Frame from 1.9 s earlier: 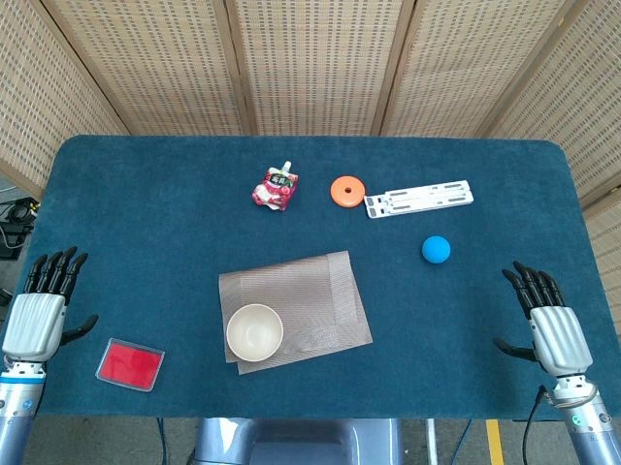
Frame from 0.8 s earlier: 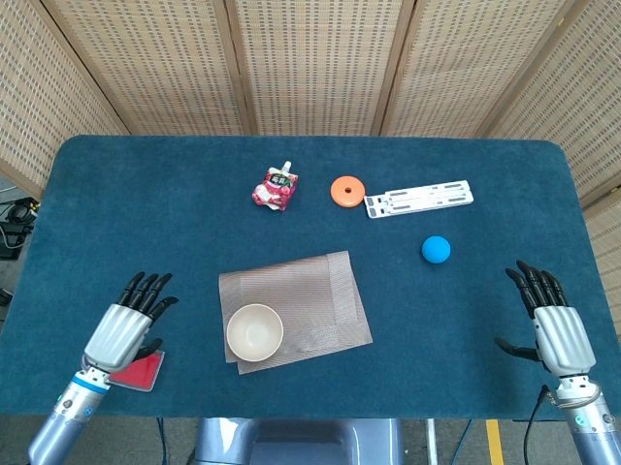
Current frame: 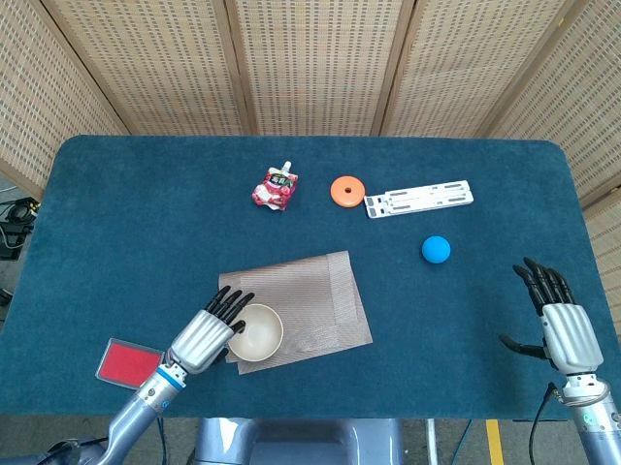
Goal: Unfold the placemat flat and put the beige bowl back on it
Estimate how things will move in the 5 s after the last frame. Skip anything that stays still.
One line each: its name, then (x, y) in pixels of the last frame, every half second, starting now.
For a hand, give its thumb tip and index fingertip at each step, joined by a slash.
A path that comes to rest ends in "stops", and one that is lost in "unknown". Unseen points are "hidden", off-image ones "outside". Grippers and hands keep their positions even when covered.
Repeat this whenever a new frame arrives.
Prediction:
beige bowl: (254, 332) (259, 330) (227, 308) (158, 278) (119, 276) (115, 281) stops
left robot hand: (227, 351)/(243, 329) (234, 347)/(247, 329) (204, 325)/(210, 317) (137, 304)/(142, 293) (103, 303)/(105, 293) (100, 311)/(100, 291) (108, 314)/(113, 278) (162, 334)/(170, 314) (213, 360)/(225, 338) (217, 365)/(232, 340) (222, 364)/(239, 339)

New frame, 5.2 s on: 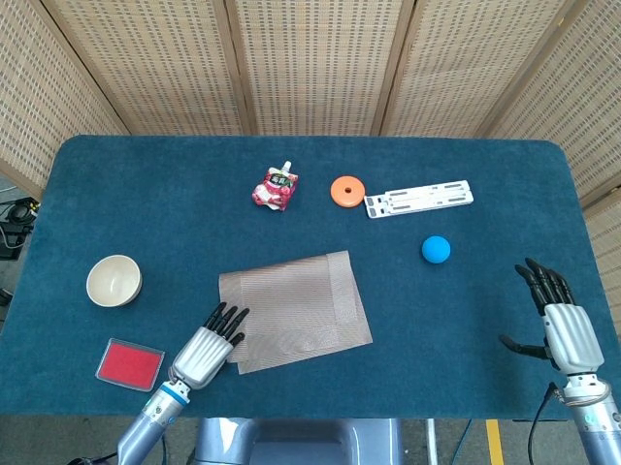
taupe woven placemat: (294, 311) (295, 310) (295, 309) (295, 309) (294, 308) (294, 307) (287, 297) (274, 263) stops
left robot hand: (225, 362)/(243, 337) (232, 357)/(249, 335) (234, 351)/(244, 335) (232, 349)/(241, 335) (225, 336)/(229, 328) (218, 286)/(221, 278) (206, 223)/(209, 213) (187, 205)/(188, 196) (176, 223)/(182, 175) (139, 271)/(138, 205) (102, 323)/(94, 256)
right robot hand: (500, 336)/(515, 265) (500, 336)/(516, 265) (501, 336)/(517, 265) (502, 336)/(518, 264) (501, 336)/(517, 265) (509, 332)/(529, 262) (516, 327)/(540, 257) (519, 326)/(542, 257) (516, 329)/(535, 260) (505, 335)/(519, 265) (481, 349)/(483, 280)

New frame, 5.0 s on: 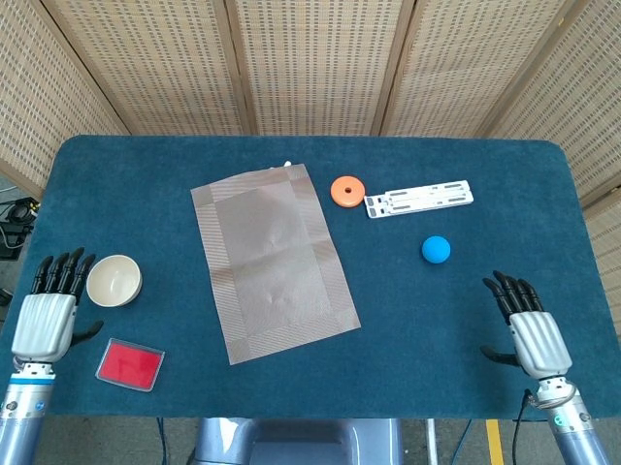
left robot hand: (102, 323)/(94, 256) (90, 329)/(77, 261) stops
right robot hand: (481, 349)/(483, 280) (403, 355)/(396, 289) (361, 351)/(351, 288) (349, 341)/(340, 280) (344, 337)/(337, 278) (334, 330)/(330, 276) (332, 324)/(333, 295) (331, 319)/(334, 301) (330, 316)/(332, 297) (334, 314)/(336, 302) (352, 318)/(354, 311)

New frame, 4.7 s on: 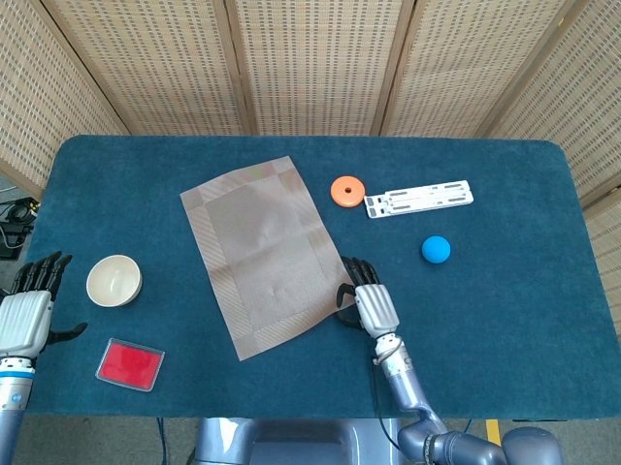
taupe woven placemat: (268, 257) (283, 269) (305, 282) (342, 295) stops
left robot hand: (86, 325)/(72, 256) (89, 326)/(76, 257) (92, 327)/(80, 258) (98, 329)/(88, 260) (111, 320)/(108, 251) (148, 298)/(160, 235) (198, 294)/(216, 255) (221, 294)/(240, 257) (230, 287)/(248, 257) (241, 282)/(259, 261) (244, 279)/(256, 267)
right robot hand: (337, 313)/(339, 305) (363, 322)/(365, 314) (396, 324)/(399, 317) (451, 299)/(454, 290) (471, 283)/(475, 257) (492, 308)/(502, 256) (499, 306)/(513, 254) (502, 303)/(519, 250) stops

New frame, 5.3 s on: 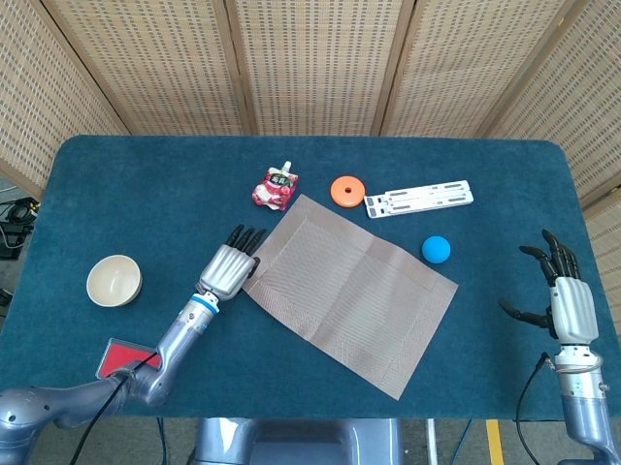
beige bowl: (114, 281) (114, 281) (114, 281) (114, 281) (114, 281) (114, 281) (114, 281) (114, 281) (114, 281) (123, 277) (168, 271)
taupe woven placemat: (346, 294) (336, 300) (336, 315) (343, 326) (346, 331) stops
left robot hand: (244, 278)/(252, 271) (232, 291)/(238, 284) (240, 331)/(246, 325) (258, 367)/(267, 359) (259, 381)/(275, 367) (219, 375)/(261, 333) (142, 340)/(163, 295) (92, 322)/(96, 297) (99, 312)/(100, 294) (113, 306)/(115, 296) (151, 297)/(154, 290)
right robot hand: (500, 300)/(520, 248) (498, 303)/(518, 248) (499, 302)/(521, 247) (502, 300)/(525, 245) (501, 302)/(525, 244) (501, 303)/(524, 244) (493, 308)/(514, 249) (488, 310)/(508, 252) (487, 311)/(506, 252) (488, 310)/(508, 252) (495, 307)/(518, 247)

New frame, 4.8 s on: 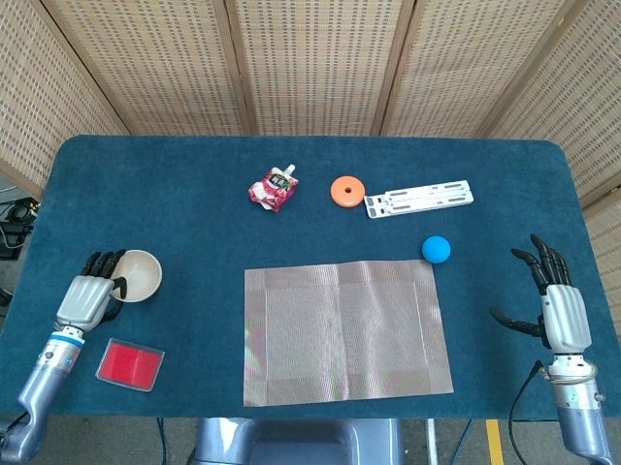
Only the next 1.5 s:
beige bowl: (134, 276) (219, 264) (312, 299) (342, 316)
left robot hand: (120, 303)/(122, 296) (196, 288)/(201, 281) (286, 315)/(292, 309) (316, 331)/(322, 325)
right robot hand: (490, 309)/(511, 250) (503, 303)/(528, 243) (518, 295)/(549, 237) (521, 293)/(554, 235)

